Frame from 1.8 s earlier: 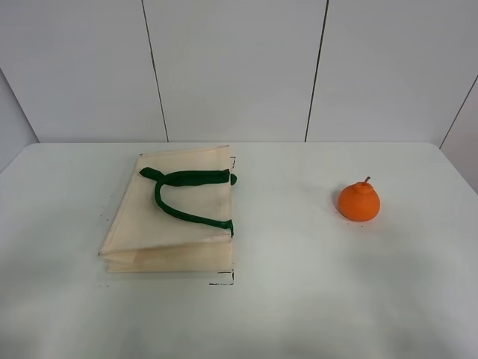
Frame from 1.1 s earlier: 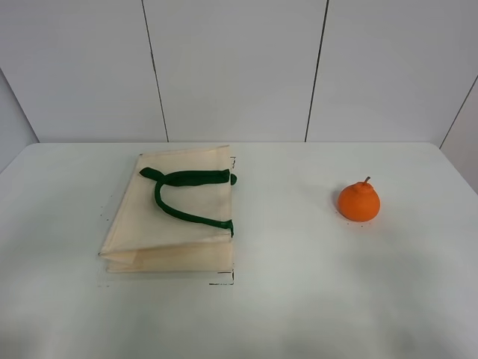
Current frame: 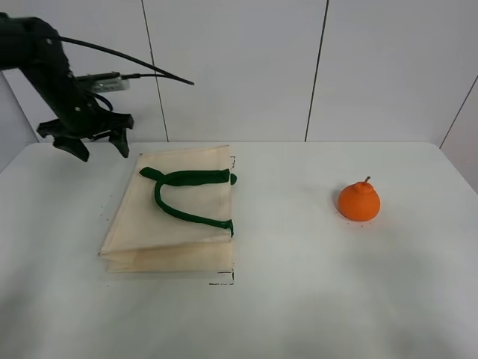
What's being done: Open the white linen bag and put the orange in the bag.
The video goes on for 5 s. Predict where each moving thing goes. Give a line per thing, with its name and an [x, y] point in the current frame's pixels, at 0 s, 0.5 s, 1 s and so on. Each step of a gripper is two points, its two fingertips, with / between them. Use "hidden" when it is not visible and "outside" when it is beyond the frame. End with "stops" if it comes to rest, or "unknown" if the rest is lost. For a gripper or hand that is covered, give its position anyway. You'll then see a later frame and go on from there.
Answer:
white linen bag with green handles: [175, 212] [175, 212] [175, 211] [174, 209] [176, 202] [181, 191] [186, 181] stops
orange: [358, 201] [358, 201] [358, 201] [358, 201] [358, 201] [358, 201] [358, 201] [352, 175] [344, 140] [317, 124] [257, 142]
left gripper: [86, 161]/[126, 157] [134, 195]/[171, 192] [146, 203]/[178, 200] [147, 167]/[161, 166] [145, 131]/[151, 130] [141, 94]/[146, 93] [136, 57]/[142, 57] [135, 49]/[140, 48] stops
right gripper: outside outside outside outside outside outside [353, 175]/[403, 172] [347, 158]/[388, 155] [339, 136]/[369, 131] [311, 128]/[335, 124] [246, 145]/[274, 143]

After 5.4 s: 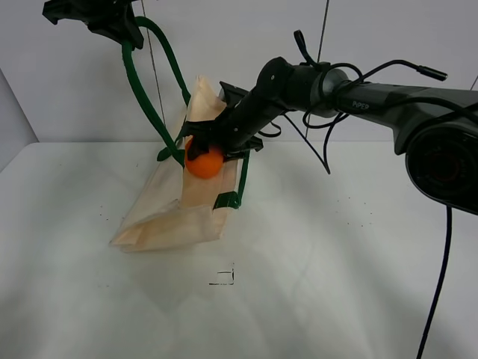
white linen bag with green handles: [187, 178] [191, 182] [190, 182] [190, 182] [190, 182] [190, 182] [190, 182] [192, 187] [193, 192] [195, 198] [195, 200]
orange: [204, 157] [182, 196] [181, 196] [181, 196] [181, 196] [181, 196] [181, 196] hidden hidden hidden hidden
left gripper: [135, 49]/[140, 48] [135, 49]/[141, 49] [135, 49]/[141, 49] [135, 49]/[141, 49] [135, 49]/[141, 49] [135, 49]/[141, 49] [135, 49]/[141, 49] [147, 74]/[153, 73] [162, 107]/[169, 106] [178, 140]/[185, 138] [158, 148]/[177, 148]
right gripper: [189, 159]/[220, 161] [239, 151]/[283, 141] [321, 141]/[366, 136] [340, 143]/[386, 141] outside outside outside outside outside outside outside

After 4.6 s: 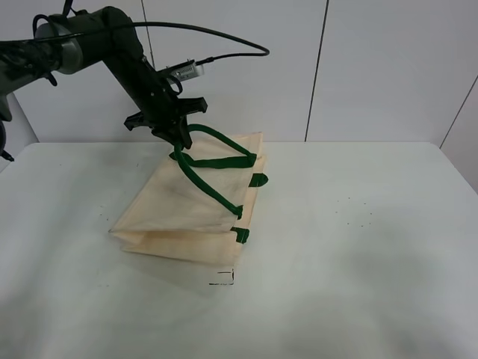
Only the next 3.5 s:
left gripper: [182, 149]/[189, 147] [149, 148]/[172, 148] [103, 147]/[134, 146] [78, 145]/[110, 140] [26, 176]/[64, 172] outside outside outside

